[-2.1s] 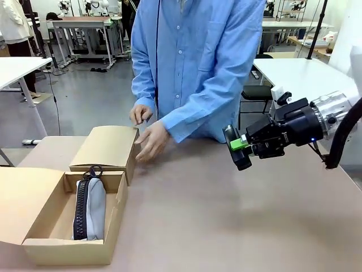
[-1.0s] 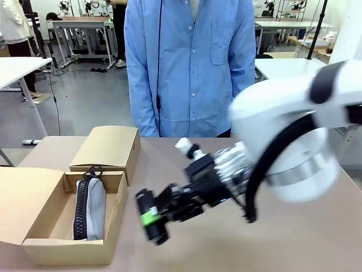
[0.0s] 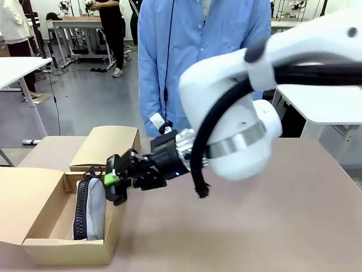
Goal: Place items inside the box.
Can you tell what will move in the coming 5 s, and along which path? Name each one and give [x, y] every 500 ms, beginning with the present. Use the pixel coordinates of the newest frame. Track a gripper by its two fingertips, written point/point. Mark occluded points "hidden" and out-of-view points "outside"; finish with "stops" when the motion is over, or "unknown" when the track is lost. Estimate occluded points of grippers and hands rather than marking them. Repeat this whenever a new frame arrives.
black stapler: [116, 181] [100, 190] [100, 196] [107, 216] stops
robot's right gripper: [119, 192]/[107, 185] [102, 197]/[89, 191] [103, 202]/[86, 194] [109, 202]/[80, 188] [109, 202]/[82, 187] [184, 187]/[174, 159] [177, 195]/[165, 168] [226, 153]/[221, 123] [338, 152]/[354, 113] outside outside

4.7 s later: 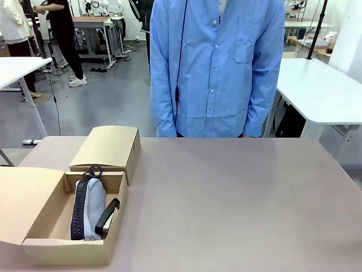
cardboard box with hinged lid: [64, 216] [64, 216] [64, 216] [64, 216] [64, 216] [64, 216] [64, 216] [64, 216] [64, 216] [65, 214] [66, 208]
robot's left gripper: outside outside outside outside outside outside outside outside outside outside/[12, 196] [0, 198]/[23, 172]

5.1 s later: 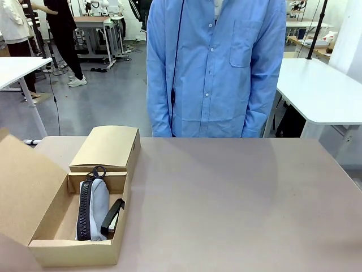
cardboard box with hinged lid: [66, 206] [67, 205] [73, 204] [80, 213] stops
robot's left gripper: [5, 191]/[25, 165] [8, 168]/[27, 140] [36, 169]/[53, 143] [70, 171]/[82, 149] [88, 183]/[96, 162] [91, 182]/[100, 161] [103, 192]/[113, 169] [99, 207]/[113, 182] [85, 181]/[95, 161] [41, 151]/[41, 151] outside

